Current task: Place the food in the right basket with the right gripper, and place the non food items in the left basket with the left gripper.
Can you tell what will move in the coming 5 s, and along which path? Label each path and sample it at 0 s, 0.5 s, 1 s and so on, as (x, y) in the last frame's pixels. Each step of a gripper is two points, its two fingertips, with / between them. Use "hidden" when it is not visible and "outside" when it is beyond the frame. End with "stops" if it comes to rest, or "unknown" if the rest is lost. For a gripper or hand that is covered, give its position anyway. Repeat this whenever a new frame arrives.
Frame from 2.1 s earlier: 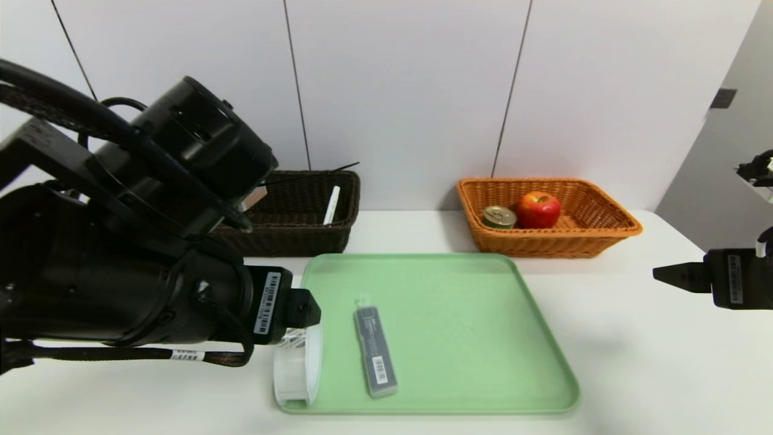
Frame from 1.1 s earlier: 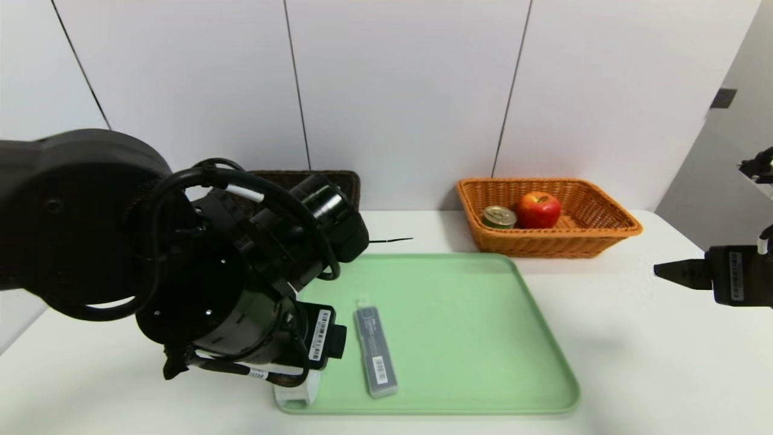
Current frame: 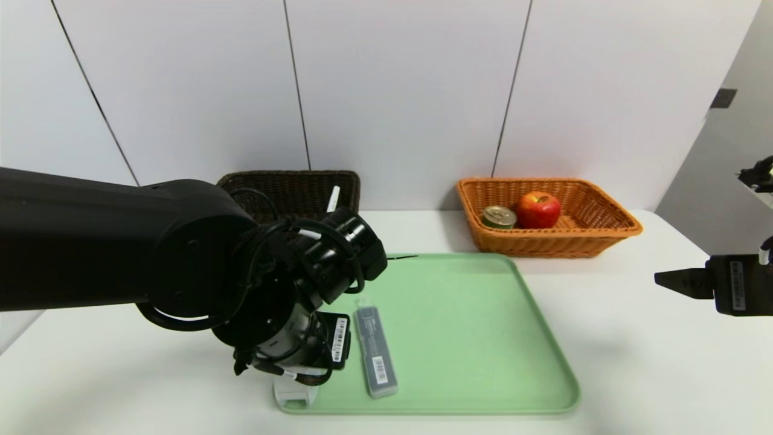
white tape roll: (297, 364) (299, 353) (290, 288) (254, 158) (225, 143) (238, 179) (246, 197) (253, 201) (260, 201) stops
robot's left gripper: (280, 345)/(341, 351) (297, 344)/(321, 346) (301, 295)/(326, 296) (249, 146)/(274, 142) (222, 139)/(241, 136) (236, 174)/(252, 172) (244, 194)/(259, 192) (243, 201)/(267, 199) (234, 173)/(275, 169) (264, 189)/(326, 175) (306, 249)/(381, 228)
robot's right gripper: (661, 280)/(746, 277) (658, 289)/(743, 286) (657, 294)/(742, 290) (658, 294)/(744, 291) (658, 283)/(743, 280) (656, 282)/(741, 279) (655, 282)/(741, 279) (652, 283)/(737, 279) (647, 287)/(730, 283) (635, 280)/(716, 277) (633, 284)/(712, 282)

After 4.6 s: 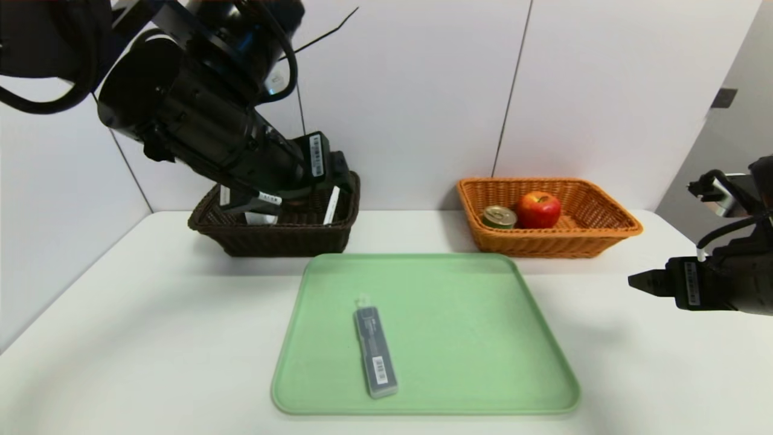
gray plastic case with barcode: (374, 348) (374, 348) (374, 348) (374, 348) (374, 348) (374, 348) (374, 348) (374, 348) (374, 348) (377, 339) (386, 312)
robot's left gripper: (276, 203)/(343, 186) (310, 259)/(386, 240) (328, 297)/(402, 294) (337, 318)/(406, 321) (339, 322)/(407, 320) (338, 330)/(403, 325) (339, 334)/(404, 330) (338, 337)/(403, 334) (339, 345)/(405, 345) (353, 346)/(392, 345) (366, 339)/(386, 338)
robot's right gripper: (635, 282)/(715, 279) (631, 284)/(711, 282) (628, 283)/(707, 289) (621, 284)/(698, 289) (619, 287)/(696, 292) (621, 291)/(697, 296) stops

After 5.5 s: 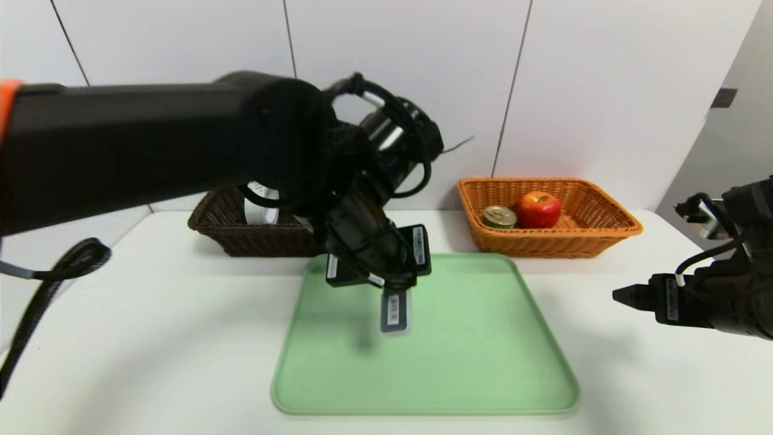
gray plastic case with barcode: (395, 288) (342, 170) (287, 170) (292, 188) (304, 209) (310, 214) stops
robot's left gripper: (387, 291)/(408, 288) (329, 151)/(349, 146) (283, 158)/(299, 155) (290, 178)/(304, 176) (291, 197)/(312, 195) (274, 168)/(312, 163) (197, 117)/(257, 116) (32, 136)/(125, 139) outside outside outside
robot's right gripper: (619, 297)/(695, 301) (627, 300)/(705, 304) (634, 304)/(715, 308) (636, 305)/(718, 309) (635, 310)/(717, 313) (637, 310)/(720, 313) (619, 230)/(692, 225) (635, 200)/(694, 173) (743, 285)/outside outside outside

